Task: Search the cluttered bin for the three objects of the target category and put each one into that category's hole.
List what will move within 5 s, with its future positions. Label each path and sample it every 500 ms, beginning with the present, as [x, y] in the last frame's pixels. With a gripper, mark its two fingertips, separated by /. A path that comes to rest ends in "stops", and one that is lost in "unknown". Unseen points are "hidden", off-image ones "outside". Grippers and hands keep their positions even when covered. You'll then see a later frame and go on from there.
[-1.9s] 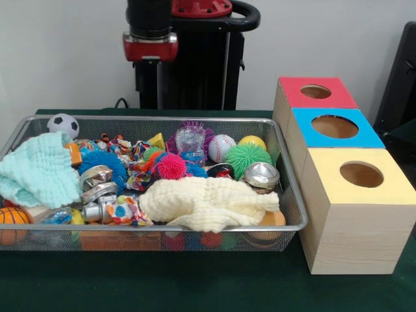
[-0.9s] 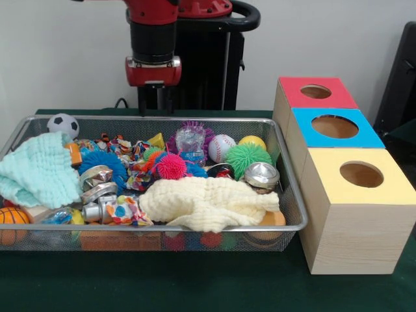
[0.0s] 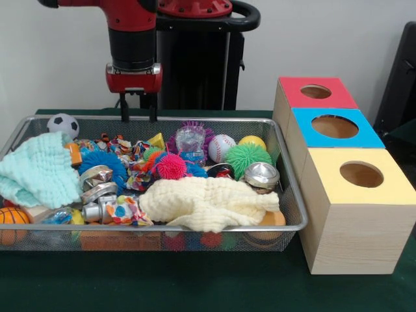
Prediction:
crushed clear plastic bottle: [191, 144] [191, 144] [191, 144] [194, 145] stops
gripper: [149, 121]/[128, 122] [141, 121]/[120, 122] [134, 124]/[113, 125] [145, 138]/[125, 140] [145, 162]/[126, 164] [144, 163]/[124, 165] [143, 164]/[123, 165] [143, 163]/[123, 163] [144, 160]/[124, 158] [143, 155]/[123, 152] [145, 157]/[126, 154]

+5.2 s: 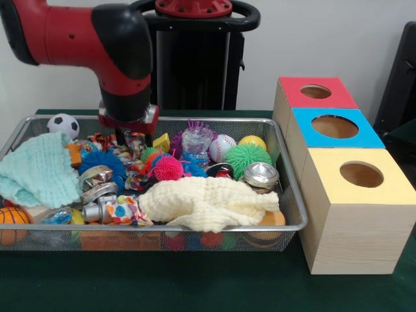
colorful polka-dot cloth: [128, 146] [106, 124] [107, 122] [117, 127] [136, 134] [168, 138] [182, 142] [172, 144] [163, 145] [169, 144] [171, 143]
crushed clear plastic bottle: [196, 146] [196, 146] [196, 146] [196, 146] [196, 146] [210, 148] [216, 149] stops
gripper: [143, 148]/[123, 145] [122, 120]/[101, 117] [122, 119]/[100, 116] [136, 125]/[113, 124] [151, 129]/[129, 129] [186, 132]/[164, 133] [195, 137]/[195, 137] [179, 137]/[179, 137] [170, 137]/[170, 137] [184, 138]/[163, 139] [185, 134]/[164, 135]

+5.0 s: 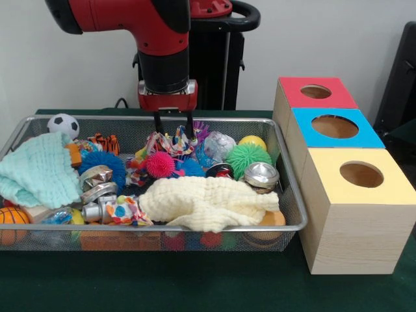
pink multicolored spiky toy: [159, 164] [150, 168] [147, 169] stops
gripper: [185, 136]/[163, 138] [185, 122]/[164, 122] [180, 119]/[159, 119] [172, 125]/[150, 123] [152, 138]/[130, 136] [119, 134]/[98, 131] [98, 93]/[77, 91] [115, 82]/[94, 81] [143, 83]/[123, 84] [143, 84]/[123, 85] [138, 92]/[118, 92]

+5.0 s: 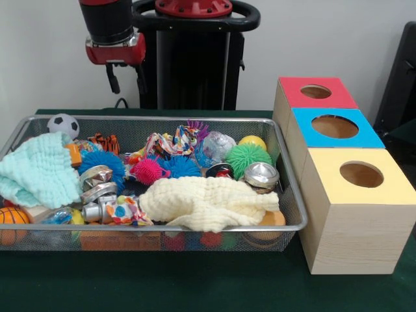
orange striped tiger toy: [105, 144] [105, 144] [105, 144] [105, 144] [105, 144] [105, 144] [105, 144] [105, 144] [91, 147] [87, 147] [86, 148]
small soccer ball: [63, 129] [63, 129] [63, 129] [63, 129] [63, 129] [63, 129] [63, 129] [63, 129] [57, 137] [53, 141] [53, 142]
gripper: [138, 92]/[118, 92] [131, 106]/[111, 107] [124, 123]/[104, 123] [119, 130]/[98, 130] [110, 123]/[89, 123] [116, 122]/[95, 123] [118, 121]/[98, 122] [122, 131]/[102, 131] [104, 160]/[83, 160] [95, 169]/[75, 168] [95, 170]/[76, 168]

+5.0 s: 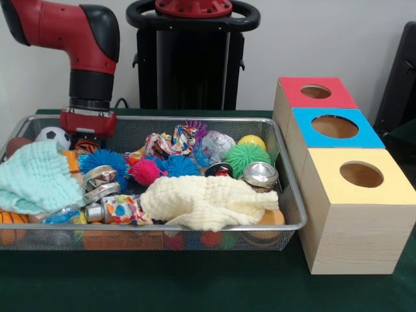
orange striped tiger toy: [86, 148] [85, 147] [84, 144] [85, 141] [86, 138] [79, 102] [75, 72] [92, 66] [139, 64] [175, 48] [185, 31]
gripper: [95, 170]/[76, 168] [93, 170]/[74, 168] [90, 167]/[81, 164] [92, 154]/[92, 154] [91, 153]/[91, 153] [80, 119]/[80, 119] [69, 87]/[69, 87] [85, 82]/[85, 82] [140, 84]/[140, 84] [177, 69]/[177, 69] [185, 49]/[185, 49]

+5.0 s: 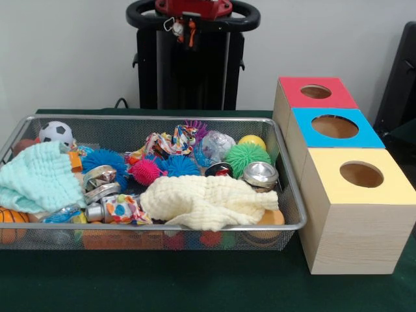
orange striped tiger toy: [185, 31] [223, 27] [233, 28] [236, 30] [246, 33] [250, 39] [257, 47] [270, 57] [283, 59] [293, 60] [302, 57]
gripper: [186, 49]/[186, 49] [225, 44]/[225, 44] [236, 44]/[236, 44] [237, 46]/[237, 46] [248, 47]/[248, 47] [250, 55]/[250, 55] [254, 61]/[254, 61] [268, 71]/[268, 71] [279, 74]/[279, 74] [290, 76]/[290, 76] [299, 74]/[299, 74]

